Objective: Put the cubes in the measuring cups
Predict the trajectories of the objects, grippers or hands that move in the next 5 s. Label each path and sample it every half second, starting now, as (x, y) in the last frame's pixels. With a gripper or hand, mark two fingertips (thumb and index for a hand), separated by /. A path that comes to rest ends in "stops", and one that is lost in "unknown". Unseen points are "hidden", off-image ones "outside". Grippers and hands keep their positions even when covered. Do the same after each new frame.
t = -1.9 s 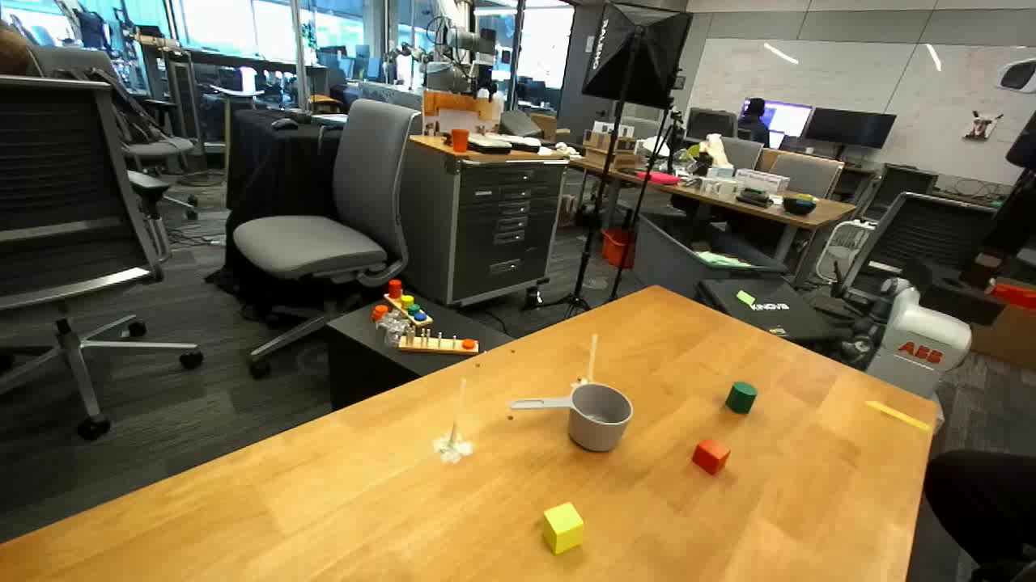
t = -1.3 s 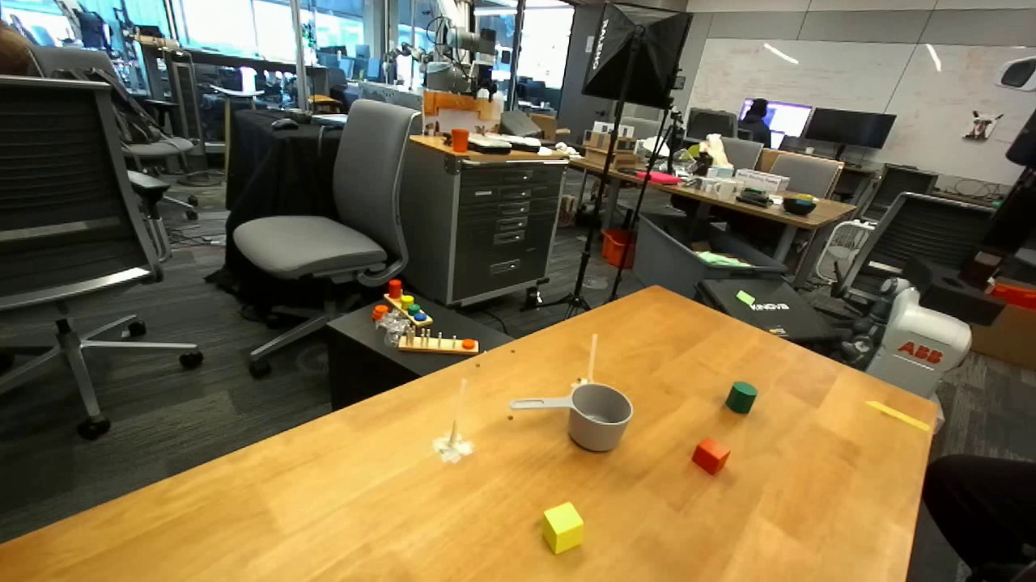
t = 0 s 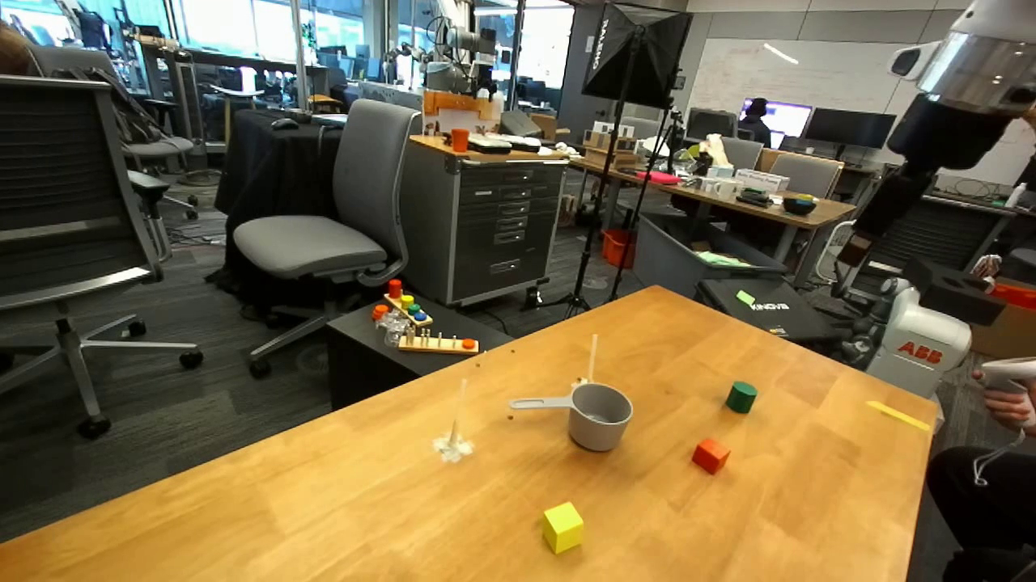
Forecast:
human hand: (1007, 372)/(976, 377) outside outside (1025, 420)/(994, 427) (1001, 431)/(961, 432) (1012, 446)/(966, 449) (1016, 454)/(971, 457) (1011, 452)/(962, 454) (1001, 461)/(955, 459) stops
gripper: (871, 238)/(850, 261) (828, 308)/(805, 339) (821, 346)/(795, 381) (815, 361)/(792, 399) (769, 381)/(744, 422) (731, 393)/(704, 434) (727, 419)/(700, 462) (728, 429)/(703, 463) (729, 428)/(700, 464) (724, 431)/(692, 471) (704, 437)/(684, 457)

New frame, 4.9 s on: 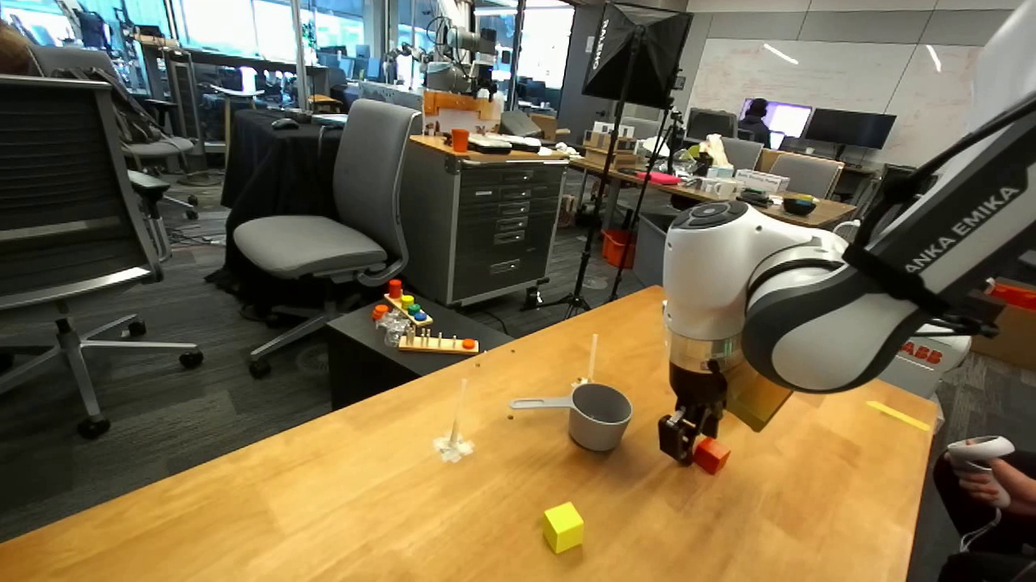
red cube: (711, 456) (712, 458) (712, 459) (712, 459) (713, 459) (705, 421) (679, 364) (646, 305) (637, 344) (630, 367) (618, 379)
human hand: (994, 462)/(953, 462) (1007, 462)/(961, 461) (1019, 462)/(973, 461) (1028, 461)/(992, 461) (1030, 454)/(994, 455) (1023, 390)/(986, 395) (1011, 365)/(974, 373) (998, 370)/(962, 379) (977, 399)/(942, 407) (960, 405)/(938, 416) (953, 409)/(936, 421)
gripper: (709, 436)/(685, 462) (703, 440)/(688, 455) (720, 428)/(685, 463) (725, 435)/(690, 473) (720, 448)/(700, 470) (716, 431)/(700, 445) (687, 326)/(669, 335) (654, 294)/(635, 302) (642, 338)/(623, 347) (641, 367)/(623, 377) (625, 371)/(606, 381)

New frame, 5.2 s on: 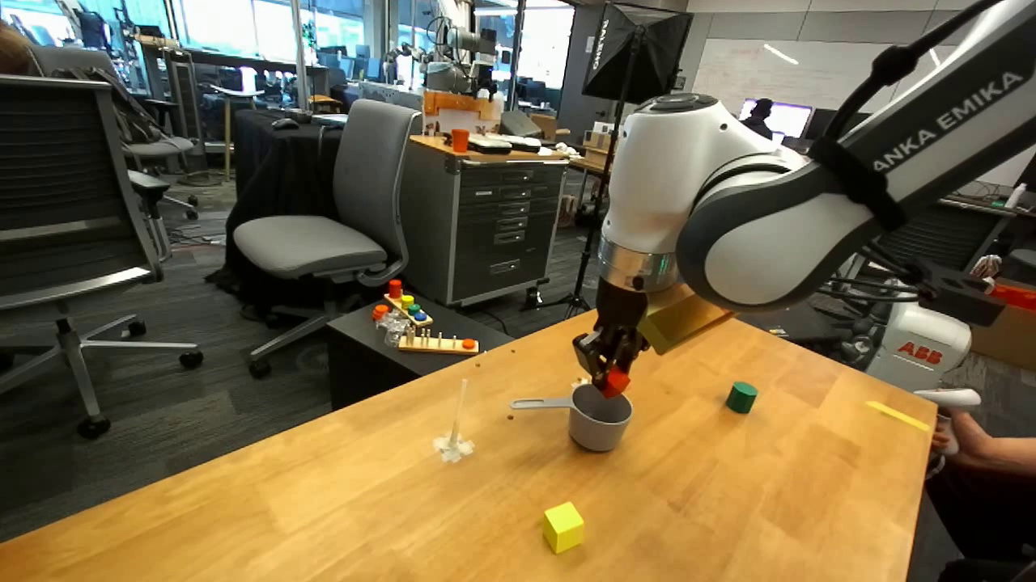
red cube: (612, 382) (598, 421) stops
human hand: (953, 411)/(936, 424) (985, 397)/(943, 387) (1027, 383)/(1006, 379) (1033, 409)/(1016, 405) (1034, 397)/(1023, 394) (1026, 413)/(1004, 402) (1000, 411)/(963, 410) (1009, 415)/(975, 417) (1009, 419)/(978, 423) (985, 426)/(955, 426) (978, 434)/(951, 439)
gripper: (619, 374)/(599, 385) (630, 368)/(585, 393) (667, 329)/(622, 351) (750, 320)/(708, 346) (776, 346)/(740, 374) (788, 344)/(758, 360) (770, 357)/(740, 374) (752, 353)/(719, 368) (769, 370)/(733, 386) (771, 366)/(734, 383) (754, 379)/(717, 397)

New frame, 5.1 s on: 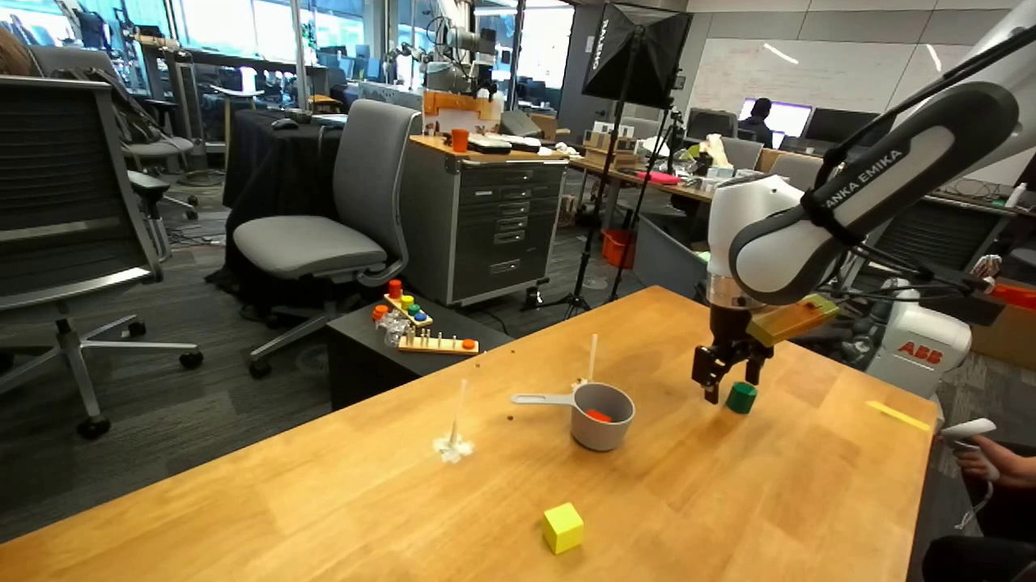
human hand: (976, 436)/(950, 443) (981, 432)/(954, 437) (990, 425)/(960, 429) (1005, 425)/(972, 428) (1025, 434)/(996, 434) (1032, 436)/(1011, 435) (1019, 440)/(995, 439) (1005, 443)/(978, 444) (991, 446)/(960, 449) (993, 442)/(962, 445) (995, 428)/(965, 430)
gripper: (751, 383)/(714, 402) (742, 394)/(719, 405) (732, 397)/(730, 398) (741, 388)/(720, 399) (755, 383)/(718, 402) (775, 389)/(739, 409) (774, 400)/(755, 411) (783, 390)/(745, 410) (777, 390)/(739, 411) (761, 398)/(731, 416) (752, 402)/(735, 412)

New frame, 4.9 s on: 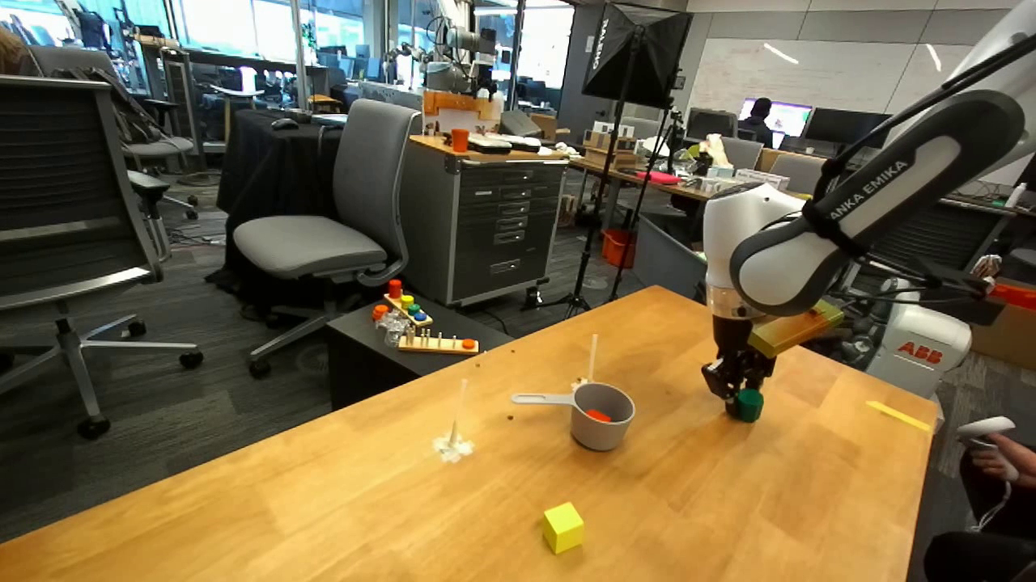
green cylinder block: (748, 406) (742, 398) (712, 346) (678, 309) (653, 309) (647, 330) (635, 357) (625, 366) (615, 381) (605, 403) (605, 403)
human hand: (994, 436)/(965, 440) (997, 403)/(965, 403) (1009, 355)/(972, 360) (1004, 353)/(964, 348) (987, 378)/(949, 373) (974, 385)/(930, 381) (968, 391)/(927, 390) (959, 397)/(928, 399) (973, 405)/(939, 408) (1006, 418)/(967, 421) (1030, 438)/(996, 438)
gripper: (752, 403)/(735, 412) (748, 396)/(731, 406) (716, 345)/(699, 353) (672, 288)/(653, 296) (645, 295)/(625, 306) (648, 325)/(629, 338) (638, 351)/(617, 363) (628, 362)/(607, 374) (631, 357)/(597, 376) (645, 353)/(599, 379) (656, 405)/(612, 443)

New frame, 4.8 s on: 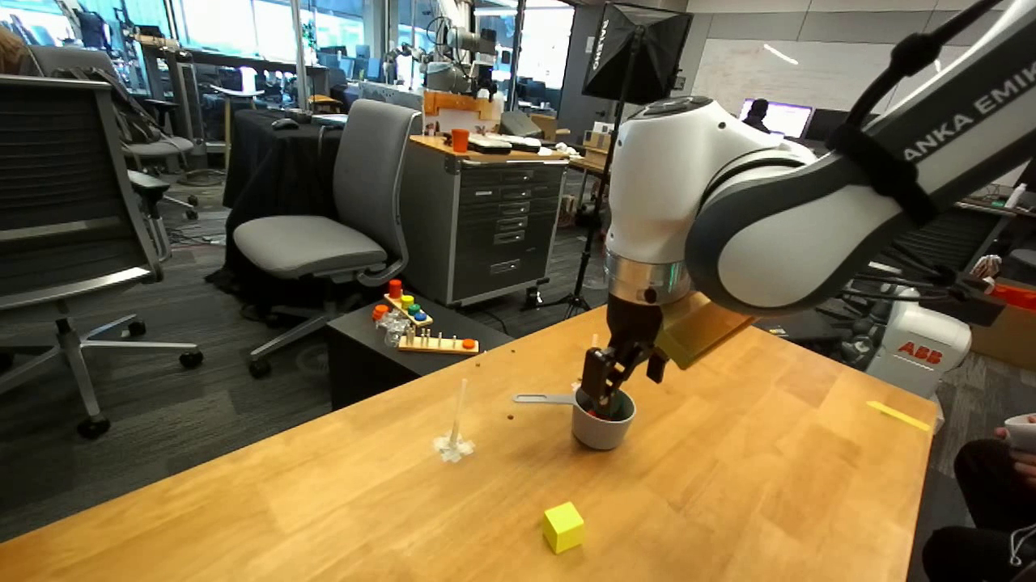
yellow cube: (563, 527) (563, 527) (563, 527) (563, 527) (563, 527) (563, 527) (563, 529) (563, 531) (563, 533) (565, 534) (582, 446)
human hand: (1030, 432)/(997, 432) (1030, 447)/(994, 447) (1010, 453)/(965, 464) (1021, 461)/(983, 467) (1033, 469)/(1000, 470) (990, 459)/(959, 466) (974, 461)/(945, 471) (966, 466)/(938, 478) (958, 471)/(932, 486) (996, 433)/(966, 447) (993, 379)/(964, 392)
gripper: (651, 378)/(606, 409) (658, 441)/(616, 492) (650, 476)/(619, 545) (645, 483)/(649, 568) (644, 481)/(656, 565) (622, 488)/(655, 570) (592, 477)/(628, 549) (570, 495)/(604, 567) (555, 523)/(577, 571) (556, 527)/(567, 553) (568, 457)/(576, 479)

